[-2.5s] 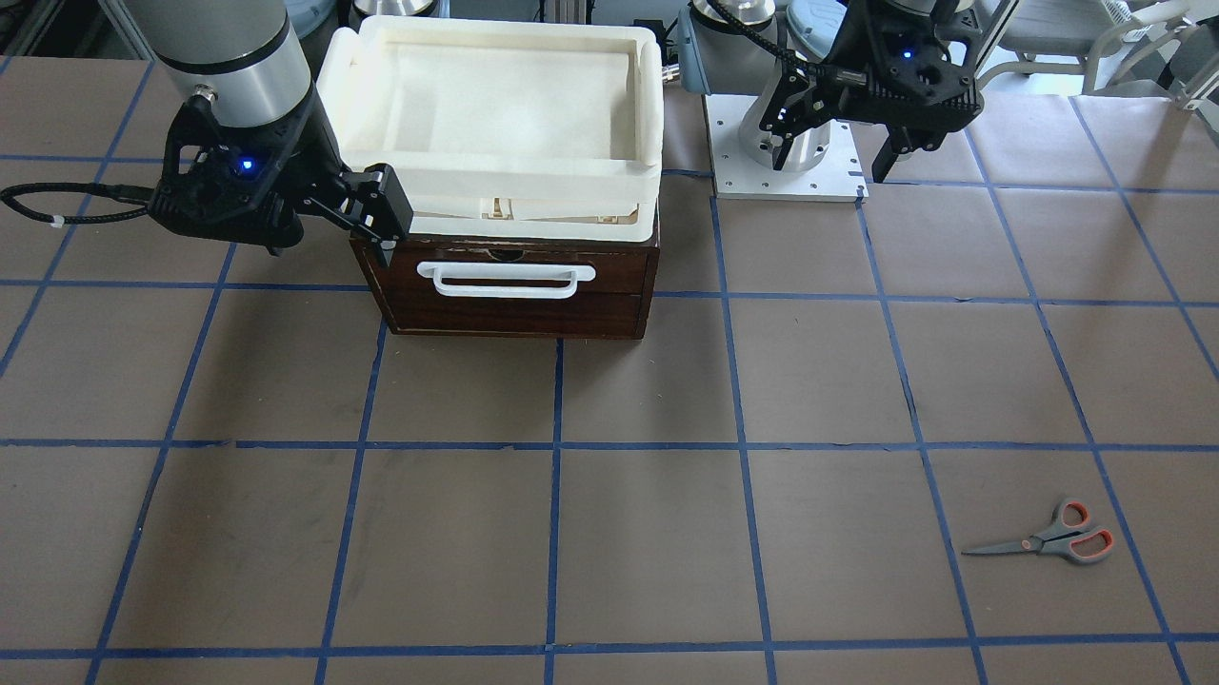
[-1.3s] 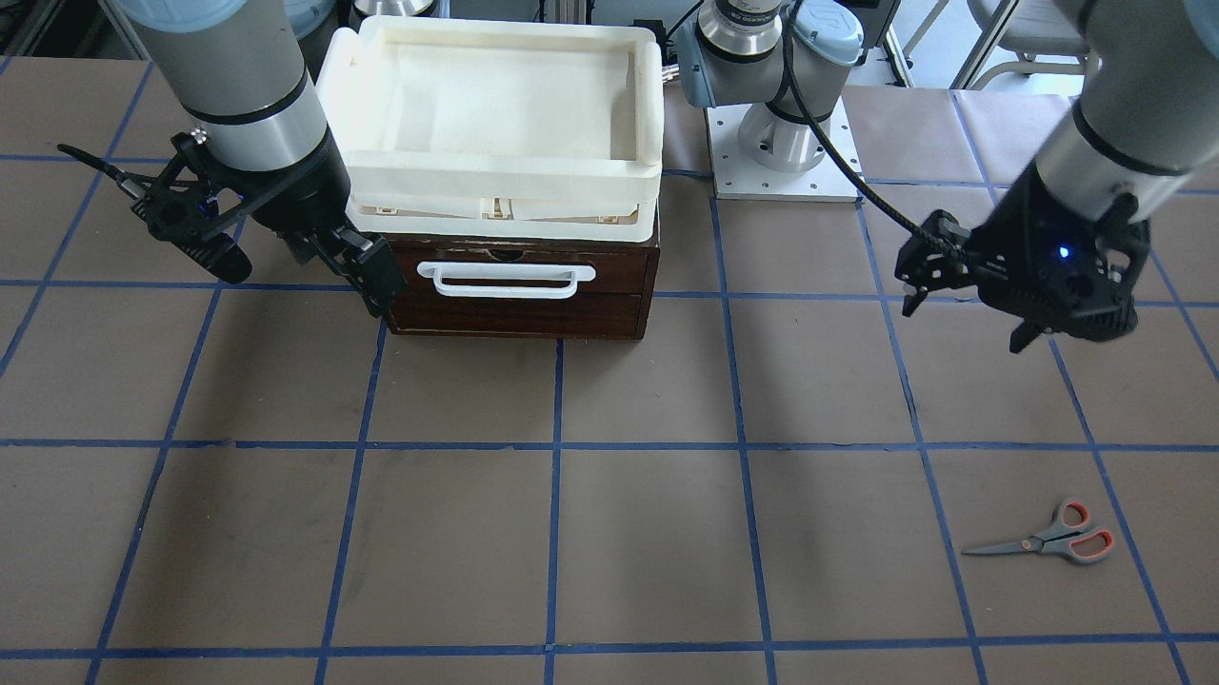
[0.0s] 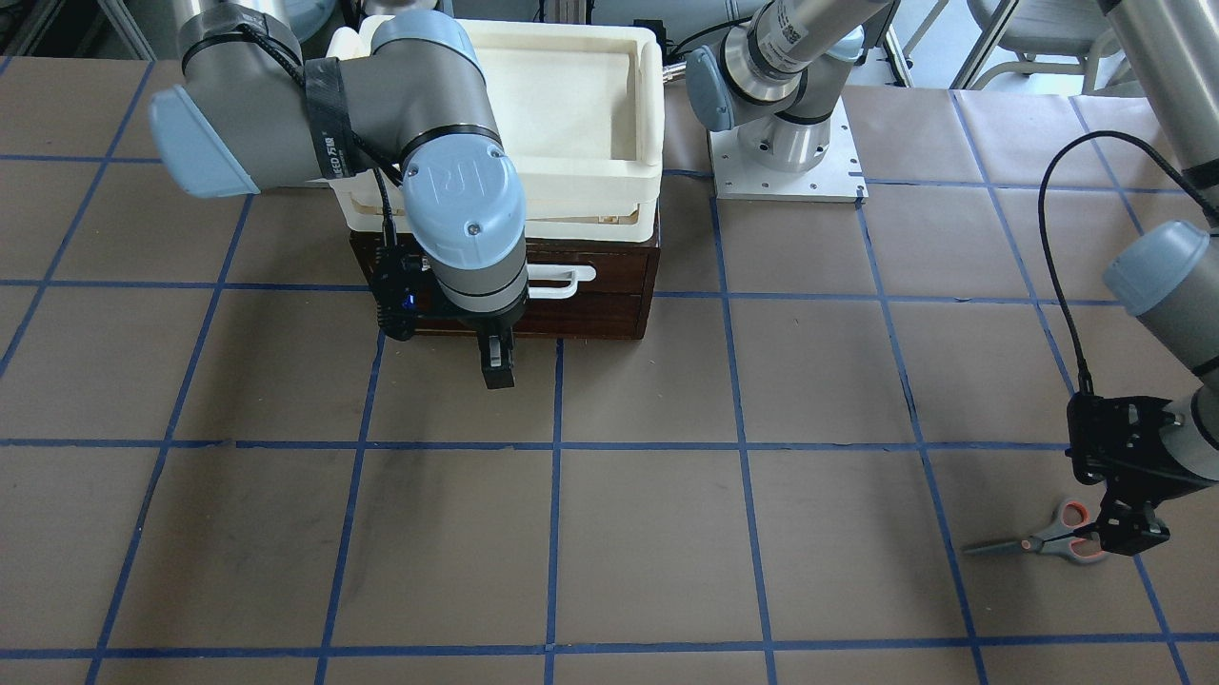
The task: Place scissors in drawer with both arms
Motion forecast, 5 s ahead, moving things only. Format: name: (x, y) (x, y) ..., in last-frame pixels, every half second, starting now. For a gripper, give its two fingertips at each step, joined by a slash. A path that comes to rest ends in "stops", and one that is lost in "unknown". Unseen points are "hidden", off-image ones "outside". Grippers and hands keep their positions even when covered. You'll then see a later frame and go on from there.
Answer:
wooden drawer with white handle: (509, 232) (509, 232) (509, 232) (509, 232) (509, 232) (509, 234) (509, 237) (508, 242) (507, 250) (505, 263) (504, 277)
robot's left gripper: (1079, 532)/(1069, 458) (1071, 557)/(1061, 485) (1058, 573)/(1043, 505) (1056, 571)/(1040, 507) (1050, 571)/(1035, 508) (1047, 570)/(1035, 519) (1048, 560)/(1042, 536) (1053, 558)/(1048, 537) (1059, 571)/(1046, 519) (1061, 568)/(1047, 519) (1059, 561)/(1049, 525)
robot's right gripper: (499, 360)/(494, 287) (510, 358)/(509, 286) (508, 348)/(507, 276) (506, 347)/(506, 276) (506, 346)/(506, 275) (506, 349)/(506, 279) (508, 354)/(506, 284) (513, 374)/(507, 304) (513, 391)/(504, 321) (513, 412)/(503, 341) (511, 427)/(500, 354)

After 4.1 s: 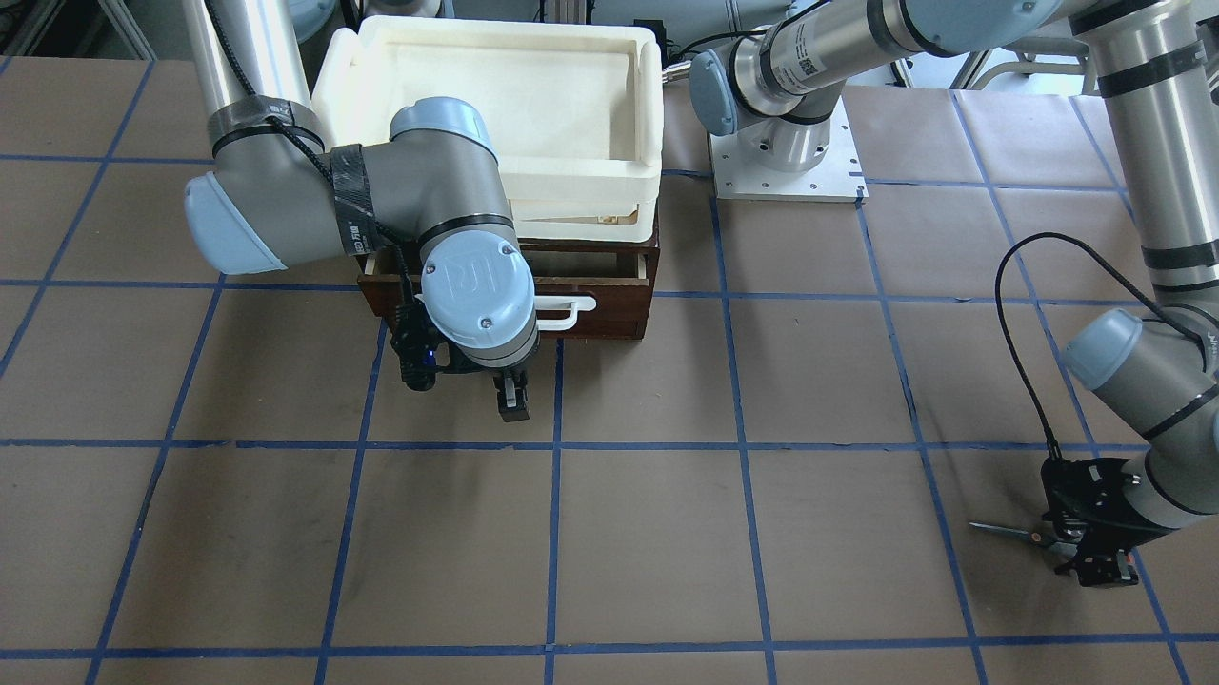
grey and orange scissors: (1069, 538) (1069, 538) (1069, 537) (1067, 531) (1064, 520) (1060, 510) (1028, 447) (982, 359) (942, 303) (909, 286) (877, 270)
wooden drawer with white handle: (507, 251) (505, 265) (504, 278) (502, 291) (501, 304) (499, 316) (498, 326) (496, 335) stops
robot's left gripper: (1059, 572)/(1045, 518) (1062, 568)/(1048, 518) (1059, 561)/(1049, 526) (1058, 557)/(1051, 530) (1057, 558)/(1050, 533) (1062, 539)/(1054, 512) (1042, 492)/(1037, 465) (994, 394)/(990, 365) (893, 289)/(894, 262) (867, 282)/(867, 256) (860, 285)/(861, 258)
robot's right gripper: (512, 394)/(503, 323) (513, 414)/(503, 343) (511, 429)/(499, 356) (508, 449)/(496, 375) (509, 466)/(495, 393) (505, 480)/(490, 406) (500, 491)/(483, 417) (500, 505)/(483, 430) (501, 509)/(482, 434) (497, 505)/(477, 430) (482, 464)/(452, 387)

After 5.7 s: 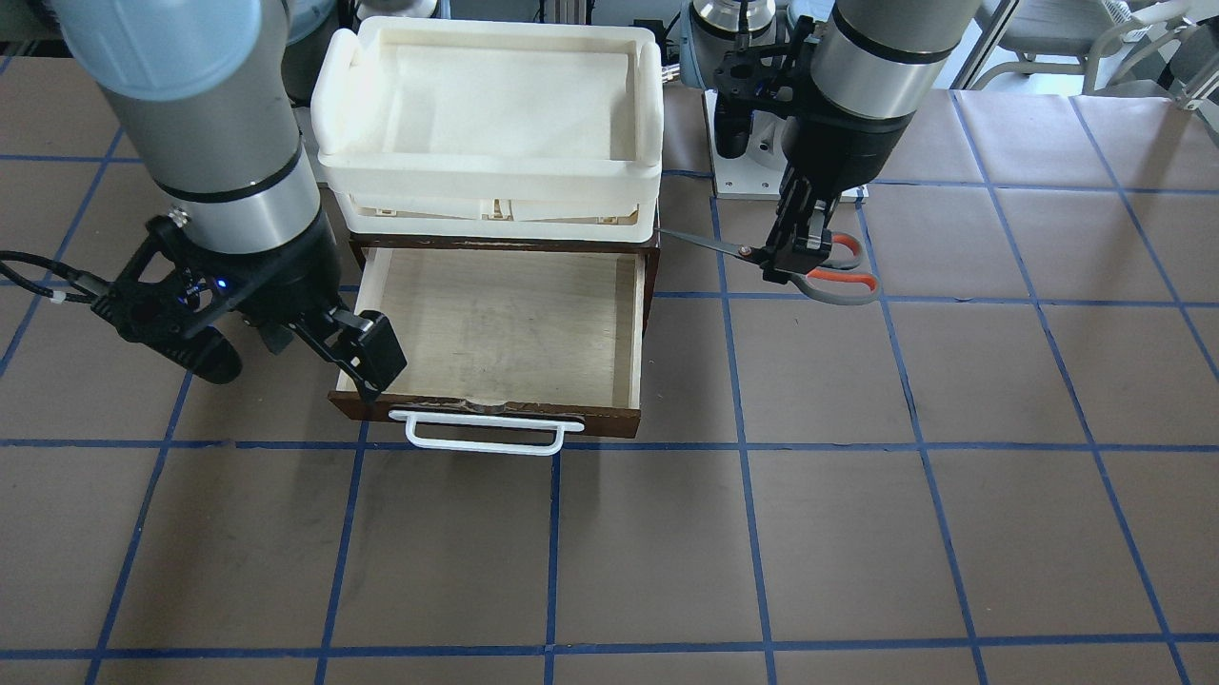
grey and orange scissors: (789, 263) (703, 283) (617, 303) (566, 317) (553, 323) (554, 325) (549, 327) stops
robot's left gripper: (774, 279)/(776, 253) (668, 286)/(669, 259) (603, 316)/(607, 290) (546, 334)/(552, 309) (541, 336)/(547, 312) (541, 339)/(546, 315) (536, 338)/(542, 314) stops
robot's right gripper: (379, 395)/(297, 348) (332, 333)/(224, 317) (269, 309)/(158, 294) (261, 307)/(151, 291) (264, 307)/(155, 292) (267, 302)/(160, 286) (270, 300)/(164, 284) (276, 292)/(171, 277) (278, 287)/(173, 272) (294, 271)/(190, 258) (310, 260)/(206, 248)

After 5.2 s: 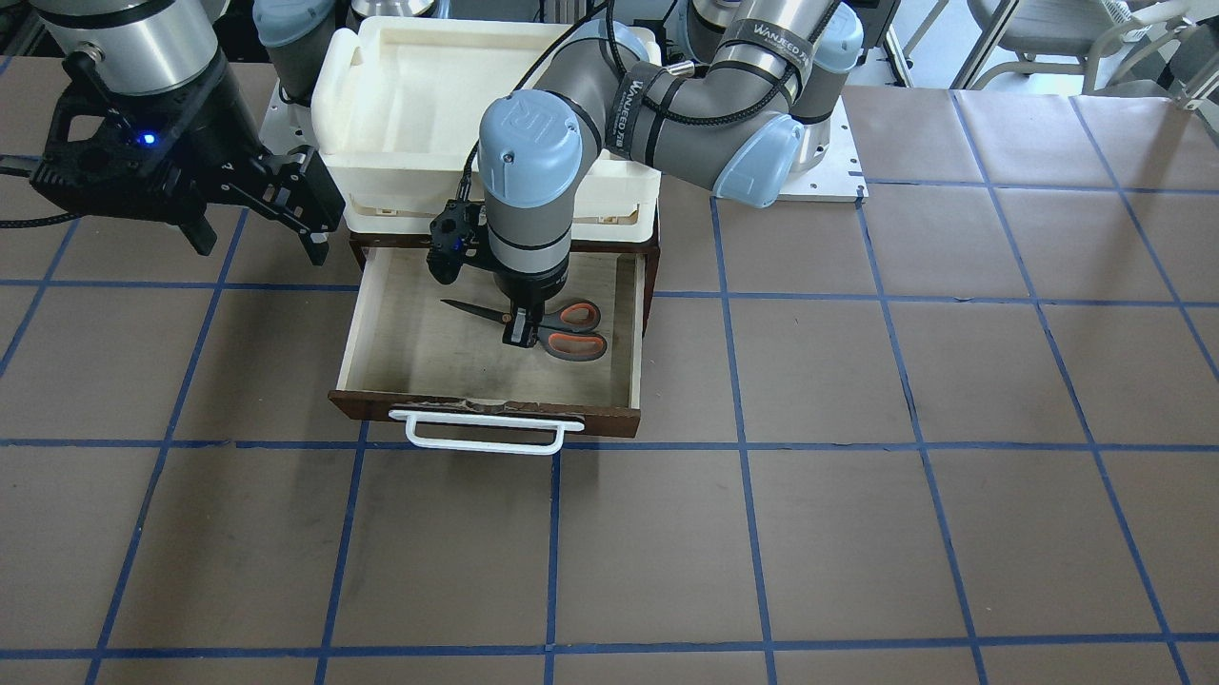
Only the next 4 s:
robot's left gripper: (527, 338)/(533, 316) (527, 339)/(533, 316) (526, 340)/(533, 314) (515, 353)/(528, 310) (519, 336)/(526, 288) (690, 294)/(667, 241) (869, 255)/(800, 218) (894, 220)/(800, 198) (877, 215)/(786, 209)

